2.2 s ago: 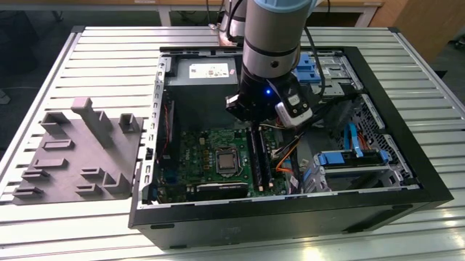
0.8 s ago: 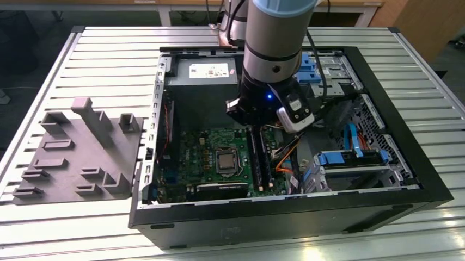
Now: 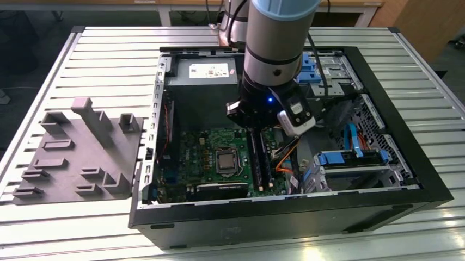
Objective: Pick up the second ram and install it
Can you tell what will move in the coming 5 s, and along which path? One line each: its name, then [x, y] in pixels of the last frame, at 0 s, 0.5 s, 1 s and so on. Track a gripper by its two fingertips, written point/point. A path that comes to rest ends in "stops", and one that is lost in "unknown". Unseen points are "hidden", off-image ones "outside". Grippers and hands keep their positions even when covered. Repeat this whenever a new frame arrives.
gripper: [256, 136]/[256, 136] [257, 138]/[256, 138] [257, 139]/[257, 139] [257, 140]/[257, 140] [257, 141]/[257, 141] [257, 142]/[257, 142] [258, 143]/[257, 143] stops

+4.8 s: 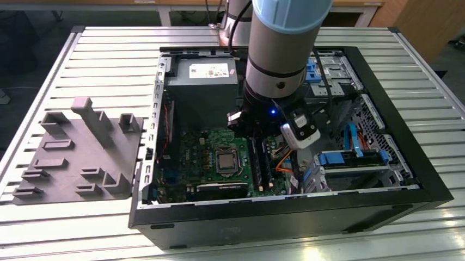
gripper: [258, 146]/[258, 146] [258, 147]/[258, 147] [258, 147]/[258, 148] [259, 148]/[258, 148] [259, 149]/[258, 149] [259, 149]/[258, 149] [259, 150]/[259, 150] [259, 152]/[259, 152] stops

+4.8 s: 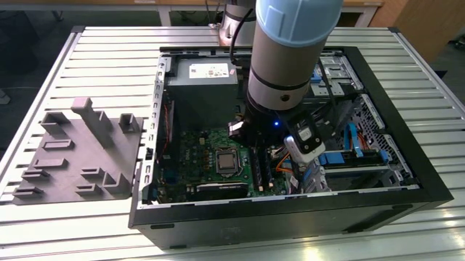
gripper: [260, 155]/[260, 155] [260, 156]/[260, 156] [260, 157]/[260, 157] [261, 159]/[261, 159] [261, 163]/[261, 163] [262, 165]/[261, 165] stops

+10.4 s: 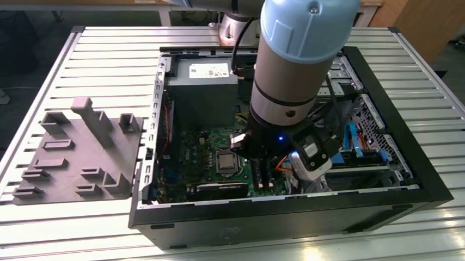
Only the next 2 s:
gripper: [262, 165]/[262, 165] [262, 165]/[262, 165] [261, 160]/[261, 160] [260, 155]/[260, 155] [260, 154]/[259, 154]

